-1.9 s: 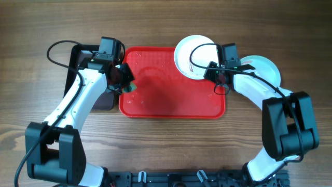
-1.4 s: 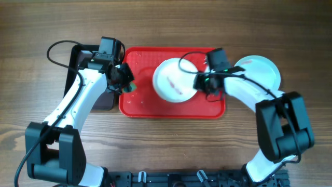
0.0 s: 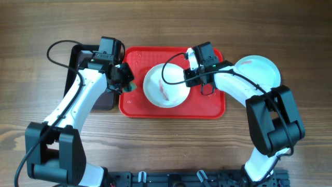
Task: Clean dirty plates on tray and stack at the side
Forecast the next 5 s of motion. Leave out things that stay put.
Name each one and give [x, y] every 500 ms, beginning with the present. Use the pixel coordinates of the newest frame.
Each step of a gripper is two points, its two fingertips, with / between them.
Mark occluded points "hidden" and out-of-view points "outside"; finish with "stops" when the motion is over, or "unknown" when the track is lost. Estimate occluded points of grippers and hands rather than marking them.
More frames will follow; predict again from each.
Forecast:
white plate: [167, 86] [164, 83] [161, 81] [160, 81] [160, 81] [159, 84] [157, 88] [155, 91] [153, 90] [151, 90] [150, 91]
green sponge: [129, 86] [130, 85] [130, 83] [140, 83] [149, 85] [158, 90] [157, 93] [149, 95] [156, 96] [150, 94] [151, 95]
robot's left gripper: [127, 81]/[127, 81] [127, 81]/[127, 81] [127, 77]/[128, 77] [139, 76]/[139, 76] [146, 78]/[146, 78] [156, 87]/[156, 87] [156, 76]/[156, 76] [148, 88]/[148, 88] [156, 96]/[156, 96] [153, 83]/[154, 83] [139, 93]/[140, 93]
robot's right gripper: [187, 78]/[187, 78] [183, 84]/[185, 84] [182, 79]/[184, 80] [182, 81]/[182, 81] [182, 81]/[182, 81] [181, 85]/[181, 85] [179, 87]/[179, 87] [177, 88]/[177, 88] [174, 89]/[174, 89] [173, 89]/[174, 89] [171, 91]/[171, 91]

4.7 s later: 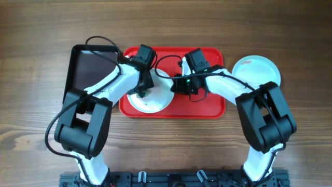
green sponge: [143, 92] [157, 97] [151, 96] [136, 97] [147, 102] [163, 99] [156, 89] [151, 93] [146, 96] [145, 97] [154, 85]
robot's left gripper: [139, 88]/[139, 88] [155, 96]/[155, 96] [160, 86]/[160, 86] [129, 95]/[129, 95] [146, 101]/[146, 101] [169, 94]/[169, 94] [146, 80]/[146, 80] [146, 95]/[146, 95] [157, 101]/[157, 101] [136, 88]/[136, 88] [146, 72]/[146, 72]

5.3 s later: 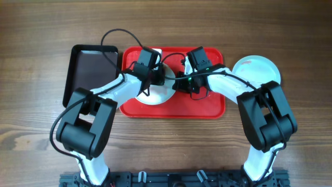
white plate: [154, 84] [153, 87] [153, 87] [150, 91] [149, 94] [150, 94] [151, 92] [161, 87] [174, 77] [191, 64] [205, 51]
green sponge: [160, 78] [166, 90] [157, 83] [146, 86] [140, 94] [138, 104] [138, 103] [133, 93] [135, 91] [143, 93] [149, 95]
robot's left gripper: [161, 74]/[161, 74] [171, 88]/[171, 88] [161, 76]/[161, 76] [139, 79]/[139, 79] [134, 90]/[134, 90] [134, 102]/[134, 102] [133, 99]/[133, 99] [121, 79]/[121, 79] [136, 86]/[136, 86] [144, 90]/[145, 90] [145, 90]/[145, 90]
robot's right gripper: [174, 88]/[174, 88] [174, 89]/[174, 89] [173, 88]/[174, 88] [172, 90]/[172, 90] [171, 90]/[171, 90] [171, 90]/[171, 90] [171, 90]/[171, 90] [178, 91]/[178, 91] [213, 71]/[214, 71] [225, 64]/[225, 64] [224, 58]/[225, 58]

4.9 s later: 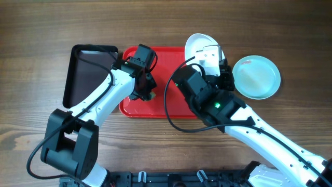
white plate: [204, 53] [209, 42] [212, 41] [198, 69] [240, 60] [251, 72] [255, 77] stops
green sponge: [149, 95] [149, 95] [149, 95] [149, 95] [149, 95] [149, 94] [133, 89] [109, 81] [97, 77] stops
robot's left gripper: [145, 90]/[145, 90] [145, 90]/[145, 90] [145, 90]/[145, 90] [145, 90]/[145, 90] [145, 90]/[145, 90] [145, 89]/[145, 89] [141, 85]/[141, 85] [99, 73]/[100, 73] [94, 74]/[101, 73] [84, 75]/[108, 71] [67, 54]/[95, 46]
robot's right gripper: [225, 60]/[225, 60] [227, 49]/[227, 49] [229, 48]/[229, 48] [221, 65]/[221, 65] [266, 70]/[267, 71] [278, 87]/[279, 87] [262, 82]/[269, 89] [223, 68]/[235, 71] [220, 69]/[234, 72] [221, 70]/[234, 72] [227, 68]/[253, 69]

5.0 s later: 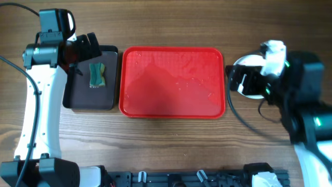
robot's left gripper: [67, 54]/[95, 46] [67, 54]/[95, 46] [67, 54]/[95, 46] [67, 54]/[95, 46] [67, 54]/[95, 46] [67, 54]/[96, 46] [47, 66]/[83, 58] [72, 89]/[102, 87] [84, 97]/[111, 96] [87, 100]/[113, 98] [87, 100]/[113, 98]
robot's right gripper: [227, 68]/[253, 69] [233, 78]/[254, 86] [227, 92]/[256, 80] [222, 101]/[249, 91] stops

